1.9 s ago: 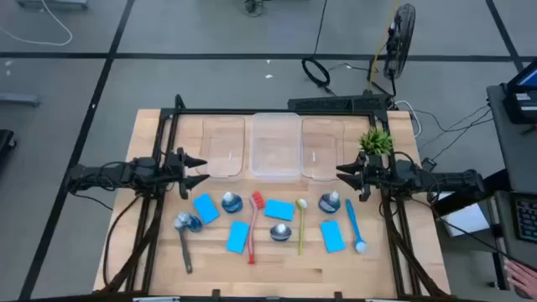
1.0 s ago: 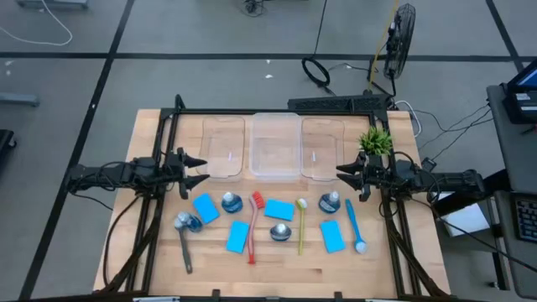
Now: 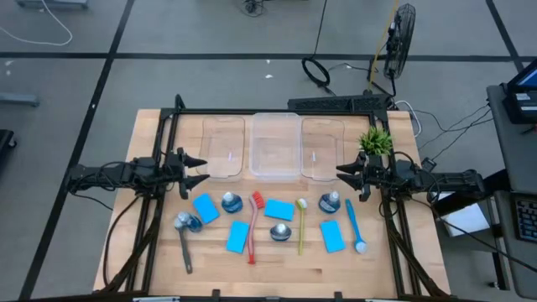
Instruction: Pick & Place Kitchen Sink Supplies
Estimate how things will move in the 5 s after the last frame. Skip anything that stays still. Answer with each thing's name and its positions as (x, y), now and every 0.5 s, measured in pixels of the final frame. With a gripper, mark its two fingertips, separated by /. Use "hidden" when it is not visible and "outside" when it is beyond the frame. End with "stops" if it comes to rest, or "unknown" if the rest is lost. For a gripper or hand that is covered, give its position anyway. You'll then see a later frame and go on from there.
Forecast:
robot's right gripper: (336, 176)/(336, 170) (336, 176)/(336, 170) (336, 176)/(336, 170) (336, 176)/(336, 170) (345, 167)/(343, 161) (349, 169)/(347, 162) (341, 173)/(339, 166) (347, 177)/(345, 169) (341, 194)/(339, 186) (344, 208)/(341, 199) (342, 204)/(340, 195)

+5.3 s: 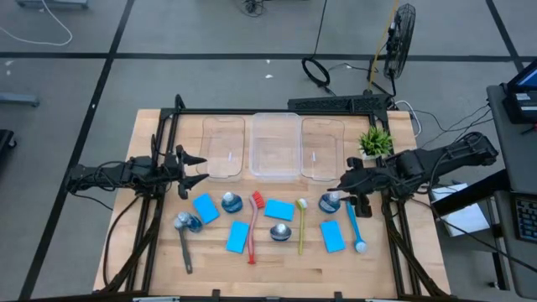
blue dish soap bottle: (330, 202) (330, 202) (330, 202) (330, 202) (330, 202) (330, 202) (330, 202) (329, 199) (326, 195) (324, 190) (328, 174)
robot's right gripper: (340, 200)/(338, 189) (339, 203)/(338, 189) (334, 205)/(333, 191) (331, 207)/(331, 192) (332, 205)/(332, 195) (331, 205)/(331, 196) (331, 205)/(331, 196) (331, 203)/(330, 195) (333, 198)/(331, 189) (337, 193)/(334, 184) (335, 185)/(334, 176)

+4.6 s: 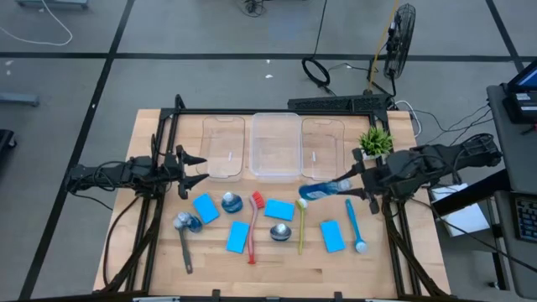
blue dish soap bottle: (323, 190) (329, 171) (336, 155) (341, 146) (340, 143) (339, 141) (335, 139) stops
robot's right gripper: (337, 192)/(334, 183) (336, 178)/(336, 169) (346, 153)/(349, 147) (347, 145)/(352, 139) (344, 140)/(349, 134) (338, 138)/(343, 133) (332, 136)/(337, 131) stops

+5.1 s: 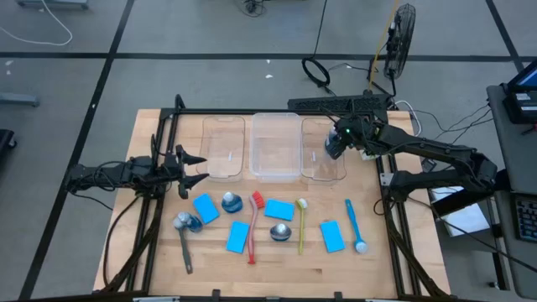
robot's left gripper: (207, 160)/(209, 175) (207, 160)/(209, 175) (207, 160)/(209, 175) (207, 160)/(209, 174) (207, 161)/(209, 174) (208, 162)/(208, 174) (207, 160)/(208, 172) (203, 160)/(203, 172) (205, 165)/(207, 177) (216, 176)/(218, 189) (221, 181)/(224, 194)
robot's right gripper: (331, 138)/(339, 131) (333, 135)/(341, 129) (337, 130)/(345, 124) (337, 132)/(343, 125) (345, 143)/(348, 135) (350, 154)/(351, 145) (351, 158)/(351, 150) (349, 162)/(349, 153) stops

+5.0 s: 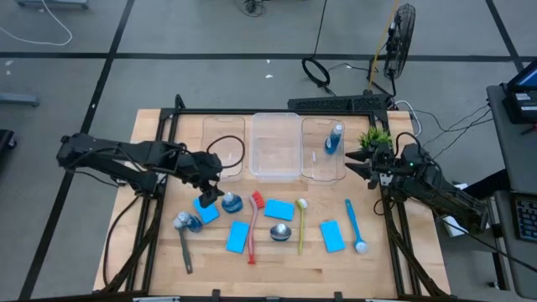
robot's left gripper: (221, 181)/(224, 194) (227, 188)/(230, 202) (230, 191)/(234, 204) (231, 189)/(234, 203) (231, 189)/(234, 203) (230, 187)/(234, 201) (232, 191)/(235, 205) (231, 191)/(235, 205) (229, 190)/(233, 205) stops

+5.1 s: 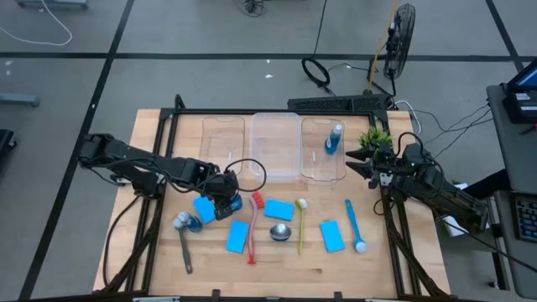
blue dish soap bottle: (232, 200) (239, 196) (246, 191) (262, 181) (282, 171) (285, 168) (285, 168) (285, 168) (284, 172) (285, 175) (286, 178)
robot's left gripper: (229, 193)/(231, 201) (228, 193)/(231, 201) (236, 185)/(238, 193) (257, 171)/(259, 181) (273, 163)/(275, 173) (276, 160)/(279, 170) (276, 160)/(279, 170) (276, 160)/(279, 170) (275, 164)/(277, 175) (274, 167)/(276, 177) (278, 171)/(280, 182)
robot's right gripper: (346, 162)/(346, 154) (346, 162)/(346, 154) (346, 162)/(346, 153) (352, 159)/(349, 151) (346, 159)/(340, 149) (332, 161)/(326, 149) (318, 167)/(313, 154) (304, 172)/(299, 153) (290, 174)/(286, 155) (285, 179)/(281, 160) (284, 181)/(280, 162)

